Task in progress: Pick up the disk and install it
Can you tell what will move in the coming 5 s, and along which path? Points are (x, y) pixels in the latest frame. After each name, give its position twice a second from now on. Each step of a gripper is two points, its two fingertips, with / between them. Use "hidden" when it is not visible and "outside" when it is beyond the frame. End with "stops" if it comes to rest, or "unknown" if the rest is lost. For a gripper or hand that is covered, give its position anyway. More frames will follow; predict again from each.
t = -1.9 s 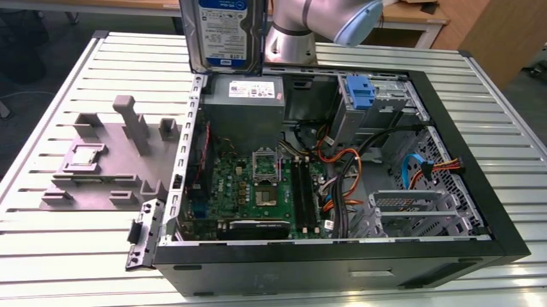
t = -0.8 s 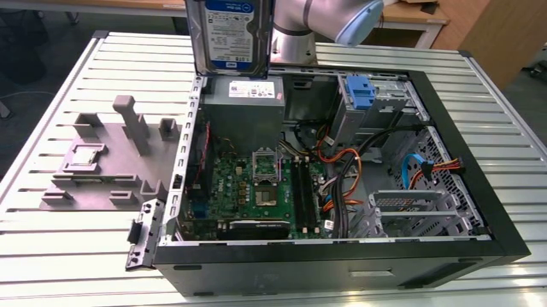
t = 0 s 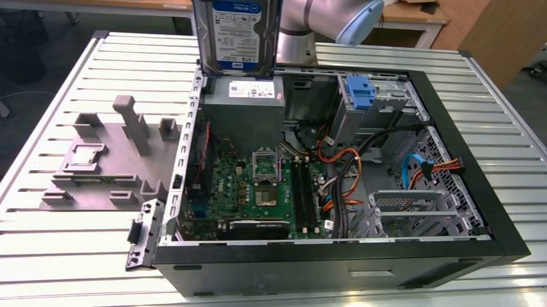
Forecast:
hard disk in blue caddy: (236, 25) (237, 25) (238, 25) (239, 25) (241, 26) (245, 26) (249, 26) (252, 26) (254, 28) (256, 33) (265, 35)
black robot gripper: outside outside outside outside outside outside outside outside (227, 3)/(228, 0) (227, 8)/(229, 1) (239, 10)/(240, 2)

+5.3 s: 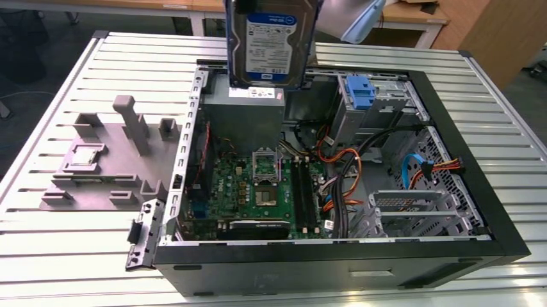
hard disk in blue caddy: (271, 36) (281, 37) (286, 39) (288, 42) (292, 44) (298, 46) (304, 47) (304, 50) (305, 54) stops
black robot gripper: (245, 11)/(246, 3) (257, 12)/(257, 5) (262, 15)/(262, 7) (264, 18)/(264, 9) (268, 20)/(268, 12) (274, 22)/(274, 14) (280, 24)/(280, 16) (281, 27)/(280, 19) (282, 31)/(281, 22) stops

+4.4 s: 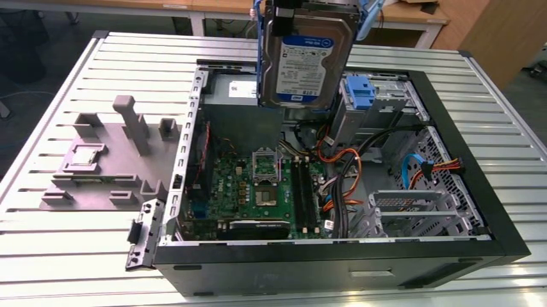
hard disk in blue caddy: (305, 56) (305, 57) (306, 58) (306, 58) (306, 59) (306, 60) (307, 61) (307, 63) (308, 64) (308, 67) (309, 69)
black robot gripper: (283, 34)/(282, 25) (283, 35)/(282, 25) (283, 35)/(282, 26) (283, 36)/(282, 27) (283, 37)/(282, 27) (283, 37)/(282, 28) (283, 38)/(282, 29) (283, 40)/(282, 30) (283, 42)/(282, 33) (283, 45)/(283, 35) (284, 47)/(283, 37)

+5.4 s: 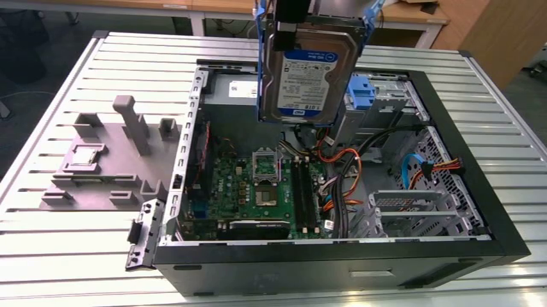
hard disk in blue caddy: (309, 71) (312, 73) (316, 75) (324, 75) (330, 77) (332, 80) (335, 84) (338, 88) (340, 93) (344, 98) (349, 103)
black robot gripper: (285, 49)/(284, 38) (287, 51)/(286, 41) (292, 53)/(291, 43) (300, 54)/(299, 44) (307, 56)/(305, 46) (309, 60)/(307, 49) (311, 64)/(309, 53) (313, 69)/(311, 58) (315, 74)/(313, 62) (318, 79)/(316, 67) (324, 85)/(322, 73)

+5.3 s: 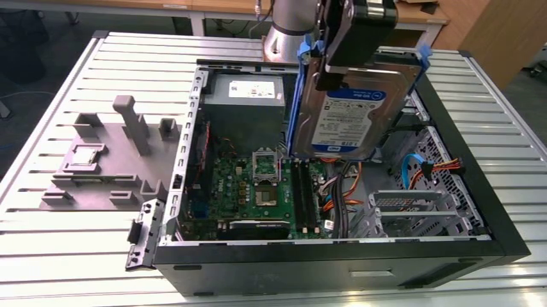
hard disk in blue caddy: (352, 107) (356, 110) (361, 113) (366, 115) (371, 119) (377, 123) (383, 127) (389, 131) (394, 134) (401, 136) (408, 138)
black robot gripper: (327, 89)/(325, 76) (332, 92)/(329, 79) (336, 95)/(334, 83) (341, 99)/(338, 86) (347, 103)/(344, 91) (354, 108)/(350, 95) (360, 113)/(357, 99) (367, 117)/(363, 104) (373, 122)/(369, 108) (381, 124)/(377, 110) (389, 126)/(385, 112)

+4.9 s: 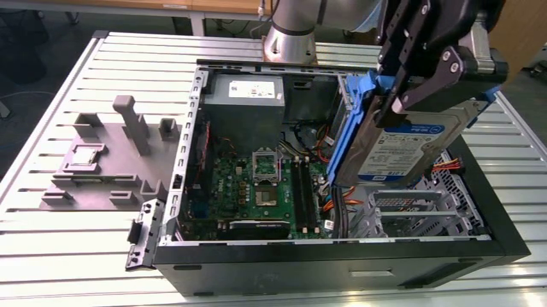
hard disk in blue caddy: (407, 137) (414, 138) (421, 140) (428, 142) (434, 143) (437, 144) (440, 145) (443, 146) (446, 146) (449, 146) (453, 146)
black robot gripper: (388, 125)/(384, 112) (395, 127)/(390, 113) (402, 129)/(397, 115) (411, 132)/(405, 118) (418, 134)/(413, 120) (421, 135)/(416, 121) (425, 136)/(419, 122) (428, 137)/(422, 123) (432, 138)/(426, 124) (435, 138)/(429, 124) (440, 139)/(434, 125)

